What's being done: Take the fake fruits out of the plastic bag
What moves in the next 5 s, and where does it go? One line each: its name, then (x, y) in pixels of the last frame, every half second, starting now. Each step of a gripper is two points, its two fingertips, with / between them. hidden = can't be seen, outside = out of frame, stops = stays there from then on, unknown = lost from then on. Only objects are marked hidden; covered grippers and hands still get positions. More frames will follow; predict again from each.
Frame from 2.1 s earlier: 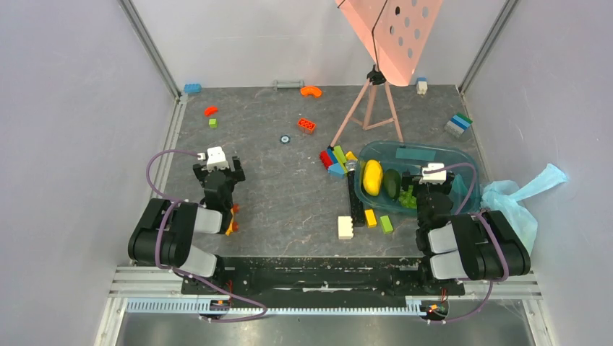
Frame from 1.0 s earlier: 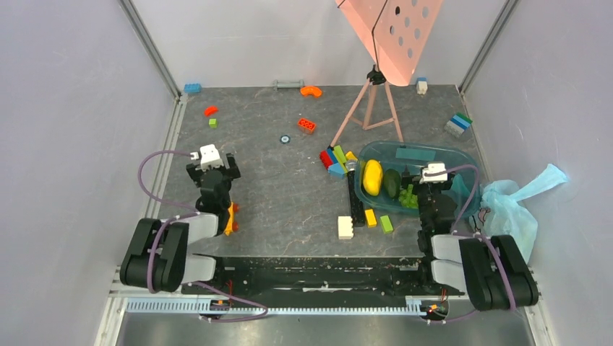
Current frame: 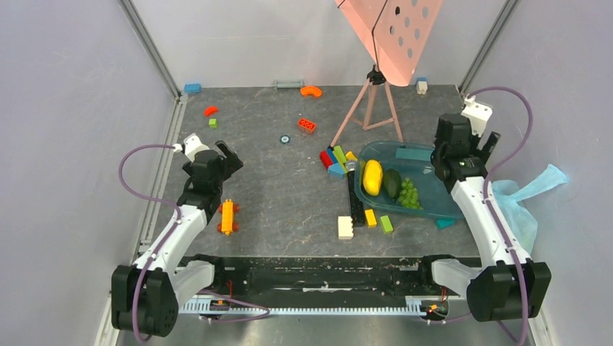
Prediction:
light blue plastic bag: (511, 216) (511, 219) (512, 227) (514, 220) (529, 186) (493, 160) (437, 144) (380, 152) (314, 182) (280, 197) (277, 193)
robot's left gripper: (213, 169)/(234, 154) (226, 167)/(246, 154) (231, 163)/(252, 151) (232, 162)/(252, 150) (234, 160)/(254, 149) (232, 157)/(253, 145) (230, 160)/(251, 147) (230, 159)/(251, 147) (218, 162)/(242, 151) (211, 171)/(236, 161) (208, 172)/(233, 162)
robot's right gripper: (452, 139)/(483, 152) (493, 179)/(519, 199) (492, 202)/(507, 216) (511, 190)/(511, 190) (547, 158)/(547, 158) (506, 136)/(506, 136) (458, 124)/(458, 124) (385, 136)/(385, 136) (321, 160)/(322, 160) (278, 177)/(278, 176) (275, 159)/(285, 151)

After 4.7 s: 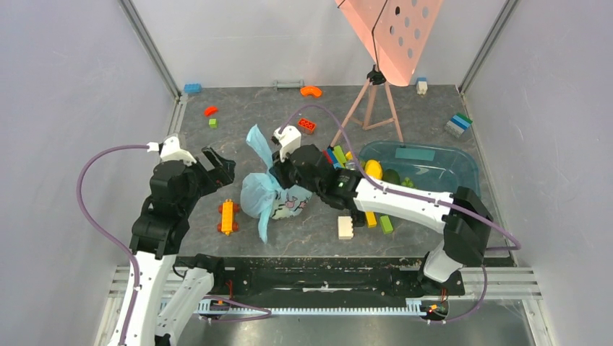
light blue plastic bag: (274, 192) (280, 194) (282, 194) (283, 192) (284, 192) (284, 192) (284, 192) (284, 192) (287, 190) stops
robot's left gripper: (207, 172)/(233, 162) (212, 174)/(237, 164) (229, 172)/(252, 165) (256, 182)/(277, 175) (267, 188)/(285, 177) (272, 186)/(290, 174) (273, 185)/(292, 173) (278, 184)/(285, 179) (274, 178)/(274, 178) (249, 170)/(249, 170) (256, 171)/(256, 171)
robot's right gripper: (271, 168)/(272, 167) (277, 167)/(296, 151) (310, 171)/(333, 156) (319, 186)/(341, 173) (308, 195)/(324, 180) (303, 197)/(315, 186) (305, 192)/(305, 192) (304, 193)/(304, 193) (316, 183)/(316, 183) (345, 180)/(345, 180) (331, 191)/(347, 174)

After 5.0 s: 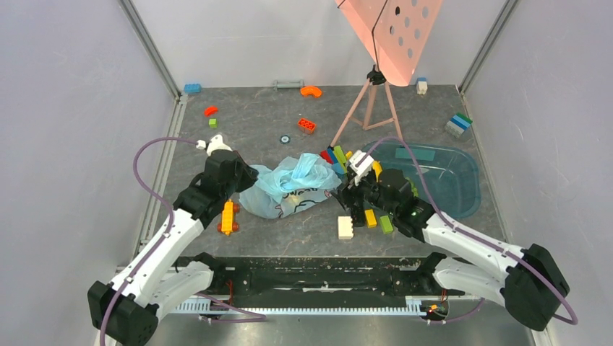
robot's left gripper: (256, 171)/(256, 171) (260, 170)/(260, 170) (259, 169)/(259, 169) (251, 165)/(251, 165) (250, 165)/(250, 165) (253, 164)/(253, 164) (255, 164)/(255, 164) (247, 152)/(265, 149) (300, 139)/(320, 150) (306, 146)/(328, 160) (306, 149)/(328, 165)
robot's right gripper: (330, 191)/(346, 174) (314, 206)/(320, 181) (323, 183)/(323, 182) (346, 167)/(346, 167) (337, 180)/(351, 167) (330, 205)/(337, 181) (319, 193)/(324, 181) (324, 174)/(324, 174) (321, 179)/(321, 179) (319, 183)/(319, 183) (319, 185)/(319, 185)

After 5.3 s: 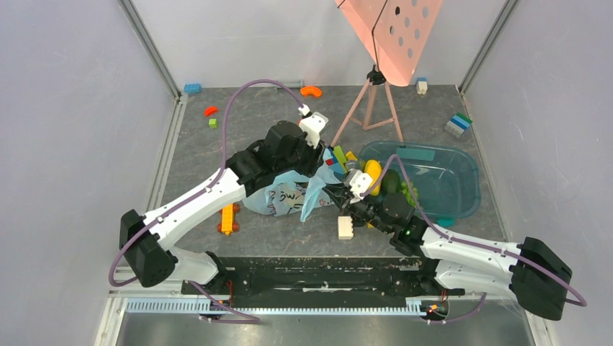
light blue plastic bag: (286, 185) (285, 179) (283, 181) (281, 182) (278, 169) (274, 136) (271, 131) (273, 162) (277, 175) (279, 180) (280, 182)
green fake pear: hidden (291, 173) (295, 175) (298, 177) hidden hidden hidden (280, 162) hidden hidden hidden
brown round fake fruit: hidden hidden hidden hidden hidden hidden hidden (290, 162) (292, 171) (292, 178) hidden
robot's left gripper: (312, 154)/(323, 162) (292, 132)/(292, 132) (265, 126)/(265, 126) (268, 128)/(268, 128) (265, 124)/(265, 124) (247, 67)/(247, 67) (246, 100)/(246, 100) (255, 150)/(255, 150) (255, 166)/(255, 166) (254, 171)/(254, 171) (255, 173)/(255, 173)
robot's right gripper: (320, 185)/(320, 185) (318, 155)/(318, 155) (327, 153)/(343, 145) (309, 172)/(325, 148) (296, 146)/(300, 140) (276, 62)/(276, 62) (297, 104)/(304, 99) (309, 141)/(327, 123) (297, 129)/(310, 107) (267, 166)/(267, 166) (274, 174)/(274, 174)

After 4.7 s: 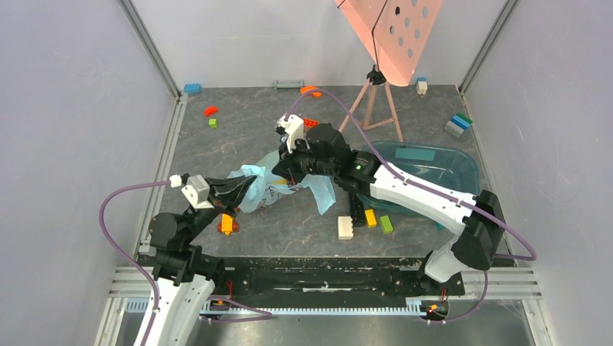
light blue plastic bag: (280, 182) (280, 183) (274, 183) (268, 176) (269, 175) stops
brown round fake fruit: (291, 180) hidden hidden (289, 167) (289, 166) (290, 169) hidden hidden hidden hidden hidden
robot's right gripper: (273, 170)/(273, 170) (276, 180)/(276, 180) (282, 172)/(283, 172) (276, 140)/(285, 134) (287, 127)/(299, 118) (292, 115)/(306, 102) (270, 141)/(286, 131) (258, 171)/(272, 162) (257, 228)/(265, 216) (275, 221)/(277, 218) (276, 173)/(278, 170)

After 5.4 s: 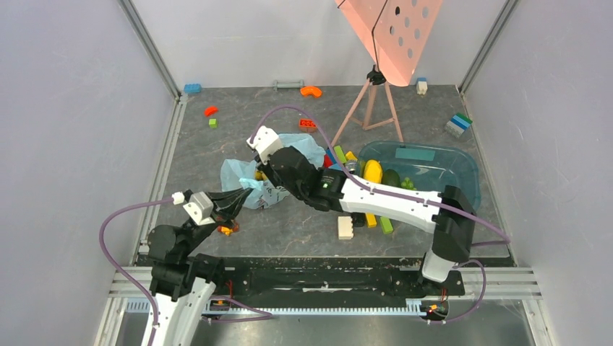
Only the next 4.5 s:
yellow-orange fake fruit: (263, 176) (265, 177) (269, 181) hidden hidden (274, 164) (276, 163) (298, 176) (340, 173) (369, 171)
robot's left gripper: (252, 185)/(252, 185) (251, 186)/(251, 186) (249, 187)/(249, 187) (248, 188)/(248, 188) (248, 188)/(248, 188) (248, 184)/(248, 184) (247, 181)/(247, 181) (243, 178)/(243, 178) stops
robot's right gripper: (266, 162)/(269, 159) (269, 167)/(274, 162) (263, 186)/(278, 172) (269, 189)/(287, 175) (273, 189)/(288, 178) (276, 180)/(291, 168) (275, 178)/(290, 164) (293, 196)/(306, 181) (330, 189)/(346, 176) (376, 179)/(397, 177)

